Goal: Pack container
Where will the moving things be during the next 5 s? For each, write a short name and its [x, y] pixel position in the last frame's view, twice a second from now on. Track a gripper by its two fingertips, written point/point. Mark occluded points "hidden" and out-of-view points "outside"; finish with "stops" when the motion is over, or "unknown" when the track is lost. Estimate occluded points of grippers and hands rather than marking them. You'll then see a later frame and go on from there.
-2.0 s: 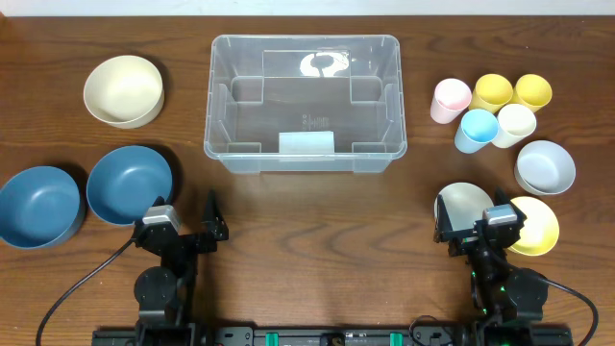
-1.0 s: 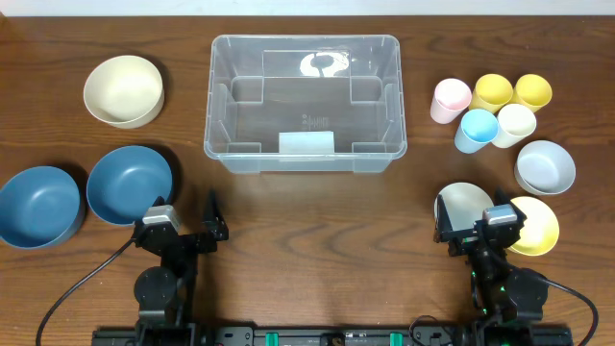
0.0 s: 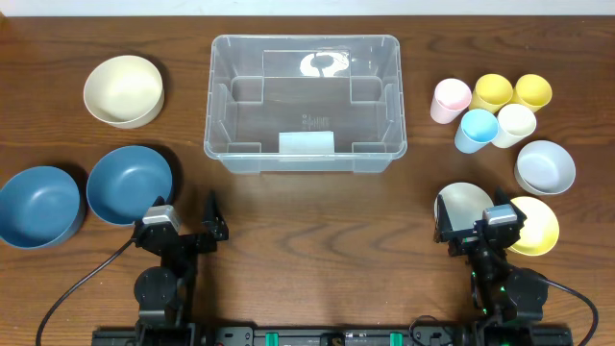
small white bowl: [463, 211] [463, 211] [463, 211] [463, 211] [463, 211] [463, 211] [456, 211] [427, 214] [349, 214] [313, 91] [328, 83]
robot's right gripper: [439, 196]/[492, 187] [440, 192]/[494, 182] [440, 158]/[490, 149] [421, 195]/[456, 207] [468, 213]/[500, 241] [469, 229]/[488, 253] [479, 234]/[479, 234] [454, 226]/[454, 226] [377, 205]/[377, 205] [344, 84]/[344, 84] [363, 76]/[363, 76]

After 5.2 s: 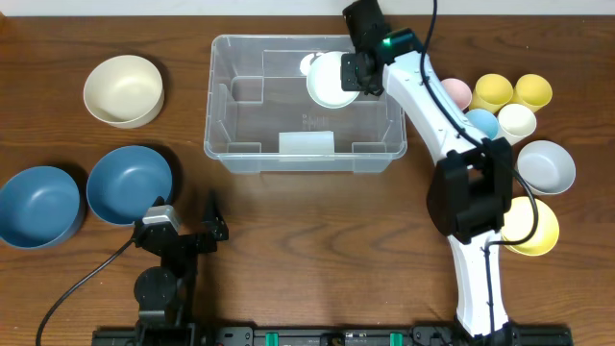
small white bowl: [334, 80] [341, 85] [347, 94] stops
small yellow bowl: [528, 226] [528, 226] [528, 226] [528, 226] [528, 226] [527, 226] [516, 225] [476, 193] [421, 141] [366, 90] [345, 74]
robot's right gripper: [361, 79]/[361, 79] [356, 80]/[376, 79] [335, 65]/[365, 61] [436, 38]/[480, 50] [560, 162]/[599, 194] [534, 229]/[554, 258] [522, 246]/[529, 260] [493, 240]/[493, 240] [400, 237]/[400, 237] [368, 116]/[369, 116] [362, 72]/[362, 72]

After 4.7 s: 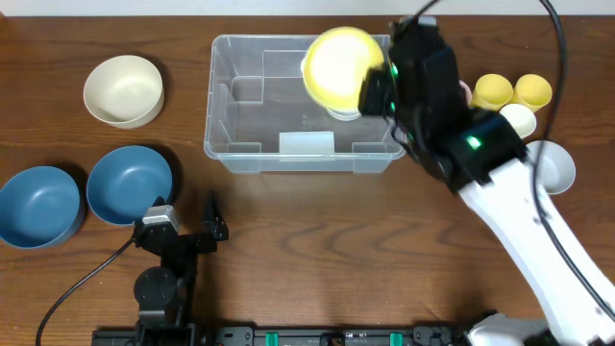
small yellow bowl: [344, 69] [345, 78] [346, 86] [347, 91] stops
small grey bowl: [545, 168] [545, 168] [545, 168] [545, 168] [545, 168] [545, 168] [545, 168] [540, 179] [495, 179] [448, 184] [417, 194]
robot's right gripper: [374, 69]/[374, 69] [371, 79]/[371, 79] [362, 83]/[370, 85] [337, 81]/[378, 85] [383, 72]/[437, 82] [575, 106]/outside [548, 171]/[577, 206] [533, 202]/[550, 225] [519, 205]/[519, 205] [445, 201]/[445, 201] [443, 208]/[443, 208]

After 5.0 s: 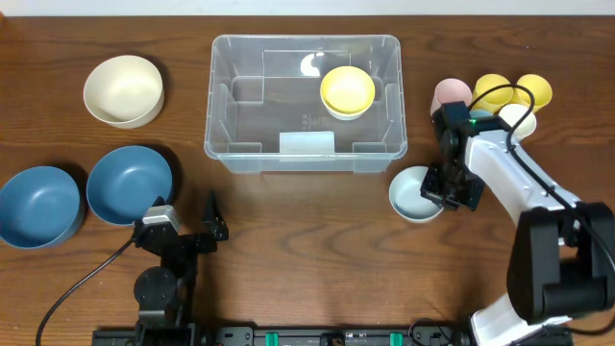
small grey bowl: [417, 194] [373, 183] [350, 130] [354, 69] [350, 84] [350, 89] stops
robot's right gripper: [443, 208]/[443, 208] [392, 216]/[392, 216] [379, 109]/[379, 109] [386, 73]/[386, 73] [372, 84]/[372, 84] [345, 87]/[385, 88] [390, 67]/[446, 74] [544, 89]/[593, 123] [553, 124]/[585, 155] [524, 116]/[549, 140] [516, 134]/[531, 147]

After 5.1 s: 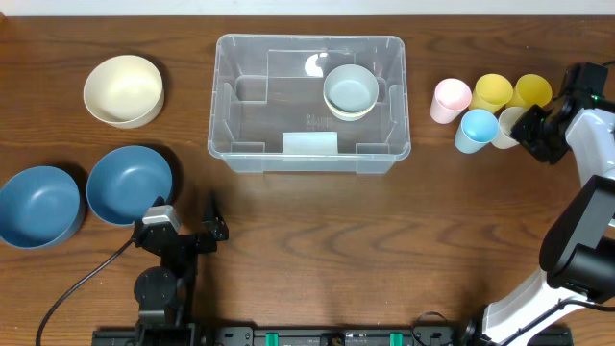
cream cup: [513, 128] [510, 139] [504, 154] [434, 138] [385, 90] [354, 111] [347, 126] [346, 133] [338, 136] stops
robot's right gripper: [517, 136]/[530, 147] [526, 144]/[526, 144] [533, 171]/[533, 171] [448, 136]/[448, 136] [396, 93]/[396, 93] [369, 107]/[369, 107] [362, 121]/[362, 121] [362, 128]/[362, 128] [353, 133]/[355, 133] [355, 137]/[363, 136] [352, 105]/[385, 101]

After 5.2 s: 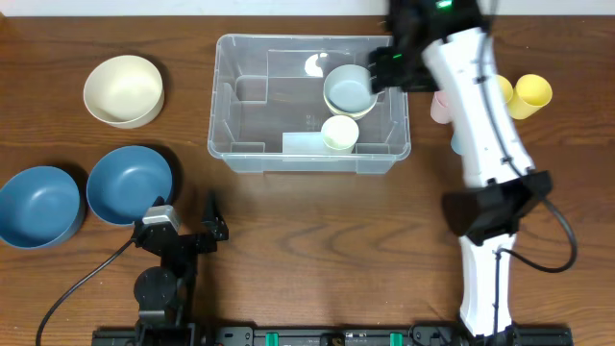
light blue cup: [473, 134] [473, 134] [473, 134] [478, 127] [484, 119] [427, 93] [375, 105] [346, 119] [343, 124] [339, 131] [339, 130]
robot's right gripper: [383, 86]/[421, 87] [471, 109]/[502, 120] [483, 119]/[508, 129] [486, 140]/[486, 140] [496, 135]/[496, 135] [441, 96]/[441, 96] [366, 110]/[366, 110] [362, 119]/[362, 119] [355, 126]/[357, 126] [341, 129]/[368, 126] [423, 70]/[455, 77]

